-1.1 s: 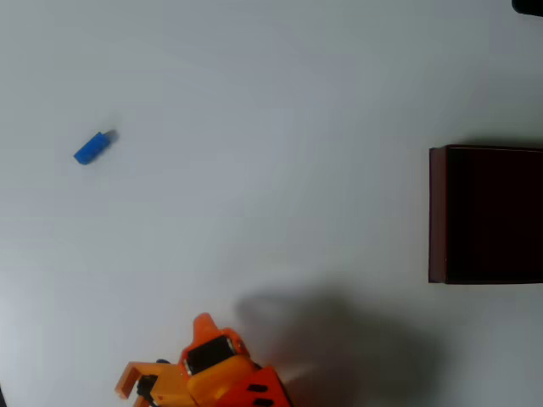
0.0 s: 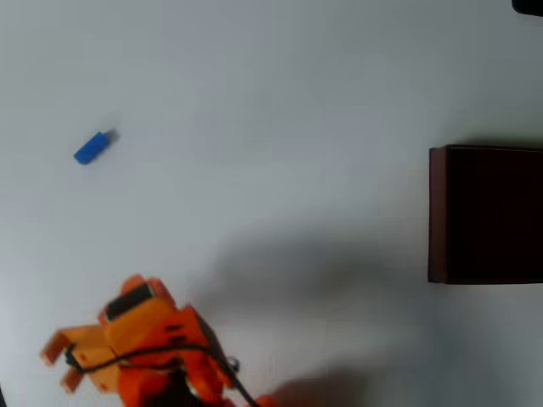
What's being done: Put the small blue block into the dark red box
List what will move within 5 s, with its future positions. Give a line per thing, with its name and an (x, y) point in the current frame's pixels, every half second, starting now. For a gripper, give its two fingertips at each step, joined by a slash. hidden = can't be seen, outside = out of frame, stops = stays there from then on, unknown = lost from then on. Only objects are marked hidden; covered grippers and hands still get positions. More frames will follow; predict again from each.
small blue block: (92, 148) (92, 148) (92, 148) (92, 148) (92, 148) hidden hidden hidden (409, 206) hidden (483, 217)
gripper: (149, 291)/(147, 289) (85, 230)/(71, 211) (43, 187)/(27, 165) (63, 165)/(47, 141) (89, 169)/(75, 146) (92, 164)/(78, 140) (109, 154)/(106, 149) (161, 141)/(159, 135) (402, 212)/(405, 205) (479, 233)/(498, 216) (433, 273)/(450, 254)

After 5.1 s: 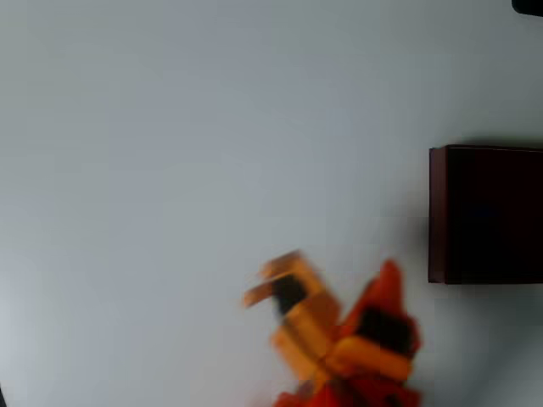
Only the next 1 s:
gripper: (388, 280)/(399, 265) (232, 312)/(232, 312) (209, 326)/(209, 326)

